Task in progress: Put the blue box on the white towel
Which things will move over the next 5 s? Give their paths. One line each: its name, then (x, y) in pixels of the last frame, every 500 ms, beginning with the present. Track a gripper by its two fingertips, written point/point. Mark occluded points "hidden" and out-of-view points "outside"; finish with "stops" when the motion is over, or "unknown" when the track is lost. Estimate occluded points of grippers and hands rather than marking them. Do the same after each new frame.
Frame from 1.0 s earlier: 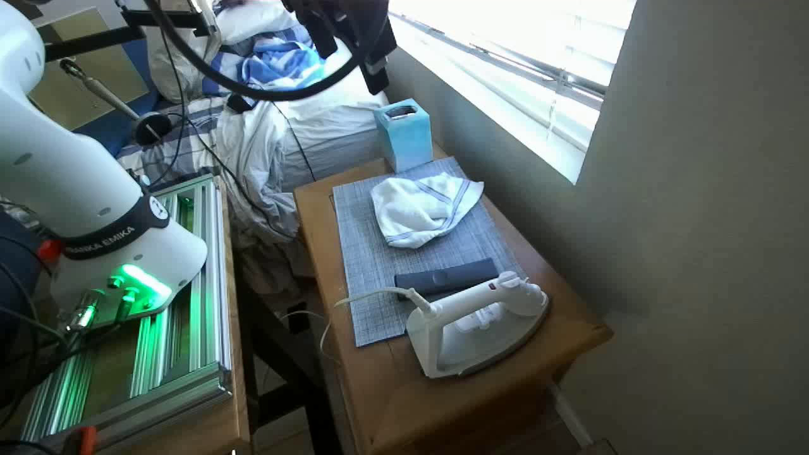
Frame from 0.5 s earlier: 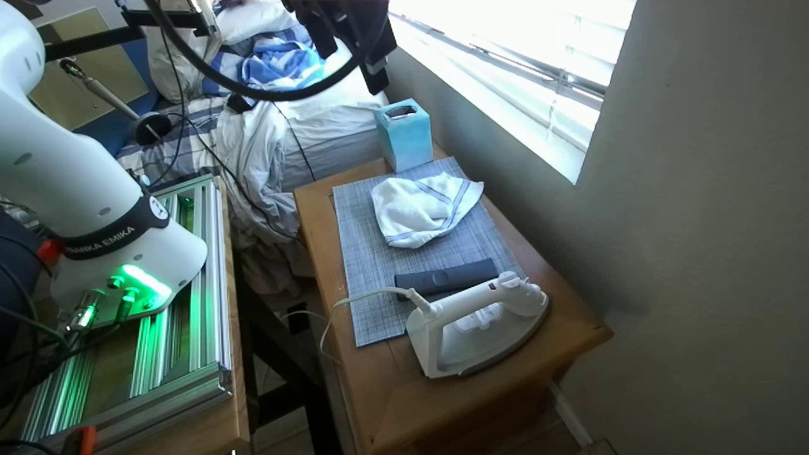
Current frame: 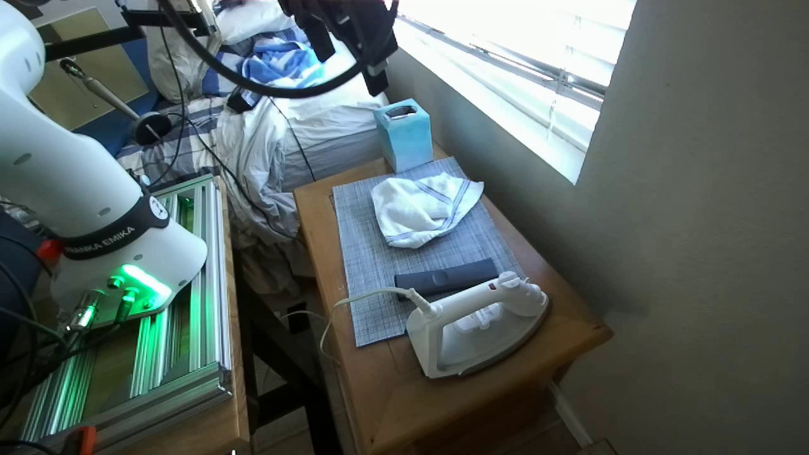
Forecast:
gripper: (379, 91)/(331, 61) (398, 140)/(349, 107) (419, 210)/(381, 173) (413, 187)/(370, 158) (401, 140)/(361, 122) (410, 99)/(378, 86) (426, 100)/(397, 84) (424, 117)/(409, 100) (428, 125)/(418, 109) (421, 124)/(407, 110) (422, 137)/(410, 125)

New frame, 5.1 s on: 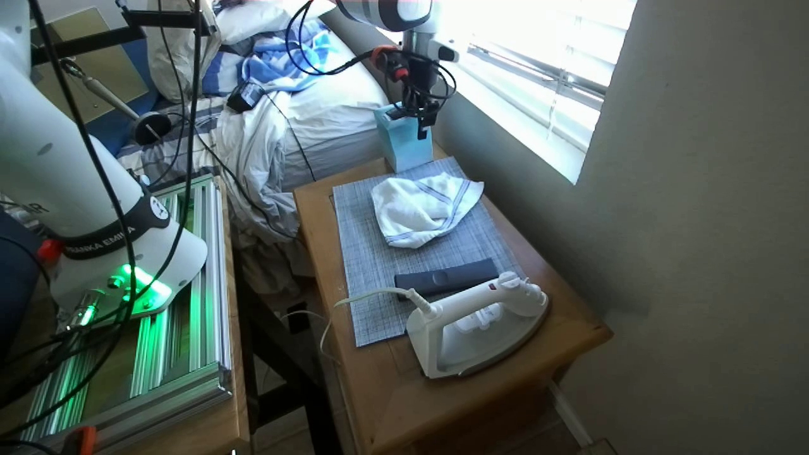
light blue tissue box: (404, 135) (401, 128) (401, 118) (403, 108) (403, 116) (407, 151) (410, 159) (414, 151) (418, 160) (423, 169) (427, 177)
gripper: (422, 138)/(411, 127) (415, 136)/(412, 133) (416, 128)/(415, 127) (416, 118)/(415, 116) (408, 125)/(408, 124) (402, 168)/(403, 167) (403, 180)/(403, 178) (411, 169)/(411, 167) (423, 175)/(424, 174) (429, 192)/(429, 191) (430, 195)/(432, 183)

